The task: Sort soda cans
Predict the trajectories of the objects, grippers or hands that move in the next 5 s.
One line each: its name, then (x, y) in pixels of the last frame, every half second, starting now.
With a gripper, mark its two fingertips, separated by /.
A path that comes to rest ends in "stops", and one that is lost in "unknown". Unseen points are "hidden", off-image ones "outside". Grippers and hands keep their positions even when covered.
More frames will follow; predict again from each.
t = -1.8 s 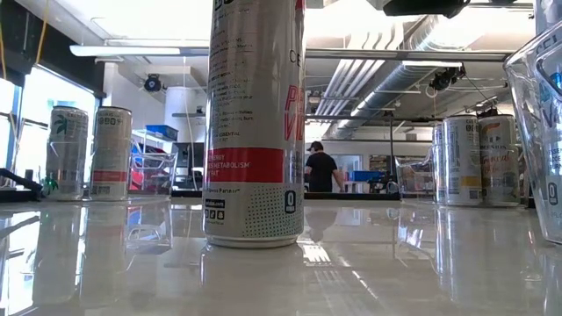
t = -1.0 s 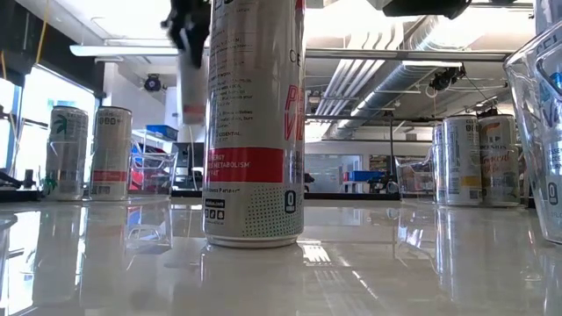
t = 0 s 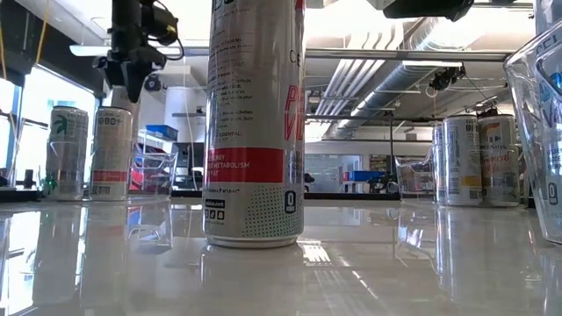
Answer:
silver can with red band: (122, 122) (114, 134) (106, 145) (100, 152) (97, 154) (95, 155) stops
robot's left gripper: (120, 103)/(132, 104) (104, 120)/(115, 121) (98, 125)/(111, 128) (99, 126)/(113, 131) (93, 126)/(108, 129) (95, 123)/(110, 127) (95, 122)/(107, 126) (88, 120)/(101, 124) (82, 120)/(95, 127) (104, 105)/(120, 109) (166, 66)/(172, 43)

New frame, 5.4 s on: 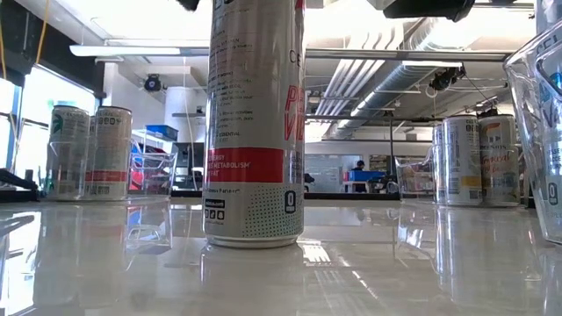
silver can with red band: (256, 119) (256, 119) (256, 119) (256, 119) (225, 105) (187, 87) (160, 108) (135, 139) (125, 152) (123, 155) (121, 157)
robot's left gripper: outside outside (294, 23)/outside (296, 33)/outside (299, 20)/outside (212, 43)/(222, 40) (155, 111)/(169, 112) (131, 126)/(150, 128) (128, 130)/(149, 131) (126, 91)/(147, 92) (146, 97)/(157, 91)

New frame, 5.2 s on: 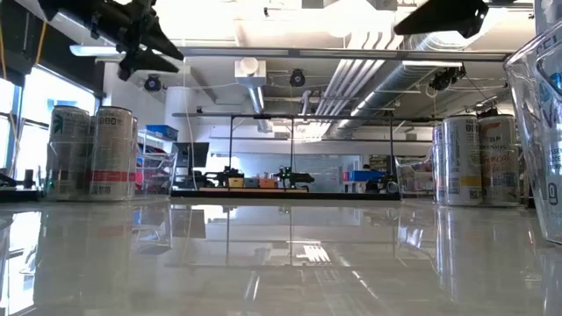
silver can with red band: (112, 154) (112, 154) (112, 154) (112, 154) (112, 154) (113, 154) (117, 154) (118, 154) (122, 152) (146, 150) (181, 151)
silver can with green palm tree: (69, 153) (69, 153) (69, 153) (69, 153) (69, 153) (69, 153) (69, 153) (67, 152) (67, 150) (87, 149) (125, 149)
clear plastic bin: (110, 173) (110, 173) (110, 173) (110, 173) (110, 173) (110, 173) (110, 173) (108, 172) (104, 169) (120, 169) (156, 169)
robot's left gripper: (180, 71)/(185, 61) (186, 60)/(186, 58) (139, 97)/(139, 96) (61, 118)/(48, 120) (81, 120)/(68, 125) (94, 132)/(85, 137) (88, 147)/(80, 152) (82, 152)/(82, 152) (89, 153)/(89, 154) (125, 151)/(125, 151) (172, 150)/(172, 150)
robot's right gripper: outside/(394, 31) (443, 25)/(437, 48) (445, 23)/(439, 41) (423, 29)/(418, 43) (421, 35)/(414, 47) (426, 32)/(417, 47) (440, 6)/(423, 28) (442, 2)/(424, 24) outside/(422, 20) outside/(417, 10) outside/(416, 8)

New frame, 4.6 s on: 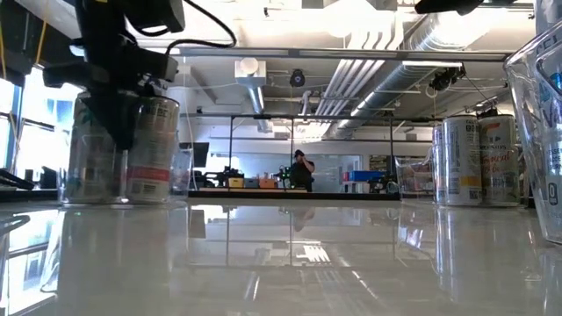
silver can with red band: (152, 150) (189, 151) (226, 152) (242, 153) stops
silver can with green palm tree: (92, 148) (133, 149) (173, 151) (191, 152) stops
clear plastic bin: (125, 169) (163, 169) (202, 169) (216, 170) stops
silver can with yellow band: (462, 161) (462, 161) (462, 161) (462, 161) (462, 161) (462, 161) (462, 161) (462, 161) (462, 161) (463, 159) (450, 154)
robot's left gripper: (130, 154)/(130, 154) (181, 151)/(181, 151) (221, 151)/(221, 151) (228, 151)/(228, 151) (230, 145)/(228, 147) (232, 109)/(231, 105) (292, 19)/outside (301, 24)/(299, 3) (302, 22)/(299, 2) (300, 14)/outside (300, 15)/outside
robot's right gripper: outside/(416, 9) outside/(416, 7) outside/(416, 7) outside/(416, 7) outside/(416, 8) outside/(465, 23) (506, 111)/(492, 110) (500, 148)/(492, 141) (492, 152)/(487, 146) (493, 165)/(490, 161) (474, 154)/(474, 154)

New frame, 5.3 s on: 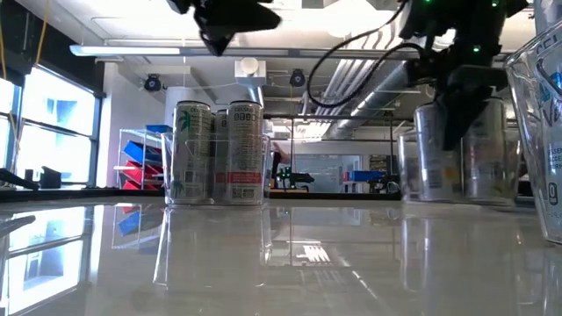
silver can with red band: (201, 156) (201, 156) (201, 156) (199, 156) (196, 156) (196, 156) (196, 156) (196, 156) (194, 156) (189, 156) (189, 156)
silver can with red band: (229, 155) (229, 155) (229, 155) (227, 156) (223, 156) (223, 156) (223, 156) (223, 156) (222, 156) (216, 156) (215, 156)
silver can with red band: (244, 153) (244, 153) (244, 153) (242, 153) (238, 153) (238, 153) (238, 153) (238, 153) (236, 153) (228, 153) (227, 153)
silver can with green palm tree: (191, 153) (191, 153) (191, 153) (190, 153) (185, 153) (185, 153) (185, 153) (185, 153) (184, 153) (176, 153) (176, 153)
clear plastic bin: (216, 170) (216, 170) (215, 170) (213, 170) (209, 170) (209, 170) (209, 170) (209, 170) (207, 170) (200, 170) (199, 170)
clear plastic bin: (459, 167) (398, 169) (356, 170) (321, 170) (316, 171) (316, 171) (316, 171) (316, 171) (314, 171) (306, 171) (306, 171)
silver can with yellow band: (440, 152) (380, 154) (339, 154) (305, 153) (302, 154) (303, 154) (303, 154) (303, 154) (301, 154) (292, 154) (292, 154)
silver can with orange Tropical lettering: (485, 150) (424, 152) (383, 152) (349, 153) (342, 154) (341, 154) (341, 154) (341, 154) (338, 154) (329, 154) (329, 154)
silver can with black print: (432, 154) (371, 157) hidden hidden hidden hidden hidden hidden hidden hidden hidden
robot's left gripper: (281, 21)/outside outside outside outside outside outside outside outside outside stops
robot's right gripper: (445, 148)/(445, 148) (383, 150)/(383, 150) (315, 152)/(315, 152) (310, 153)/(310, 153) (307, 154)/(307, 153) (308, 148)/(304, 145) (363, 50)/(353, 59) (407, 137)/(405, 136) (367, 168)/(367, 168) (357, 164)/(357, 164) (433, 93)/(433, 93)

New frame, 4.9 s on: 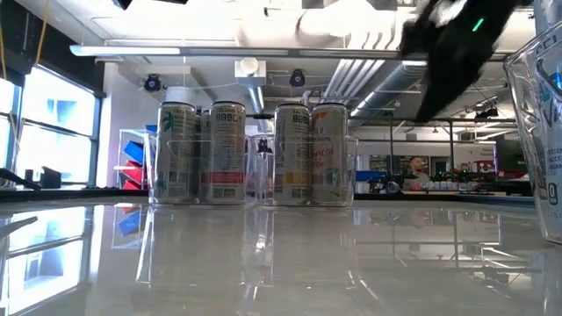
clear plastic bin: (549, 140) (549, 140) (549, 140) (539, 141) (527, 142) (516, 143) (509, 143) (508, 143) (508, 143) (505, 143) (501, 143)
silver and blue Arctic Vibe can: (557, 118) (557, 118) (557, 118) (547, 119) (536, 120) (521, 120) (510, 119) (513, 118) (514, 118) (507, 118) (496, 118)
robot's left gripper: outside outside (195, 1)/outside (204, 5)/outside (205, 0)/outside (205, 0)/outside (205, 0)/outside (206, 2)/outside (265, 26)/(262, 9) (279, 37)/(276, 20) (280, 33)/(276, 16)
robot's right gripper: (416, 125)/(416, 126) outside outside outside outside (530, 175)/(527, 175) (493, 168)/(466, 164) (509, 91)/(484, 97) outside outside outside

